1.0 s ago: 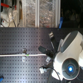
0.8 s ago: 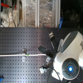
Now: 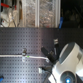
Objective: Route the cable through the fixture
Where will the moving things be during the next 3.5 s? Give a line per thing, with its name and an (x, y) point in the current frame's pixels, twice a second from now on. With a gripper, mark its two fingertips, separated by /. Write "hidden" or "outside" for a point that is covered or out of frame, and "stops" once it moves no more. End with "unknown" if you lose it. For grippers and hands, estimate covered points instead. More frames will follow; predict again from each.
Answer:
white cable with green band: (30, 57) (29, 55) (28, 54) (28, 54) (29, 53) (29, 53) (30, 52) (31, 52)
robot's right gripper: (55, 62)/(55, 61) (53, 60)/(54, 60) (50, 57)/(50, 57) (49, 55)/(49, 54) (46, 53)/(46, 53) (46, 52)/(46, 52) (47, 52)/(47, 52) (48, 51)/(48, 51)

